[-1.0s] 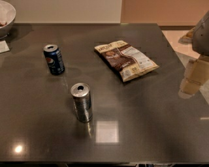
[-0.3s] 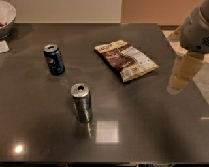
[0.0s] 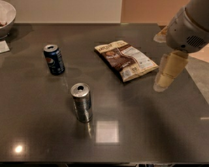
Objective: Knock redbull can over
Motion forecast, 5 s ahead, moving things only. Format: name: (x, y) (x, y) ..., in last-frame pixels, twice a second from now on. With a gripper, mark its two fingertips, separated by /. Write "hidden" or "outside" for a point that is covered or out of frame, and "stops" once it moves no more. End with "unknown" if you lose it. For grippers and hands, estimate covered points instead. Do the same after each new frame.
slim silver Red Bull can: (82, 103) (82, 103) (82, 103) (82, 103) (82, 103) (82, 103) (82, 103) (82, 103) (81, 101) (89, 95) (100, 86)
robot gripper: (158, 89)/(156, 39) (139, 88)/(138, 40) (122, 90)/(123, 43) (109, 95)/(111, 49) (100, 103)/(101, 55) (92, 112)/(92, 60) (88, 118)/(86, 65) (80, 110)/(79, 79) (76, 105)/(76, 85) (84, 98)/(83, 78) (95, 87)/(94, 69)

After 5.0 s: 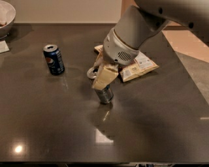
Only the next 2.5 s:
slim silver Red Bull can: (100, 86) (109, 82) (114, 82) (117, 83) (118, 84) (116, 86)
robot gripper: (95, 87)/(94, 69) (104, 84)/(102, 66) (109, 85)/(106, 67) (112, 86)/(108, 68) (112, 89)/(107, 71) (111, 92)/(105, 74)

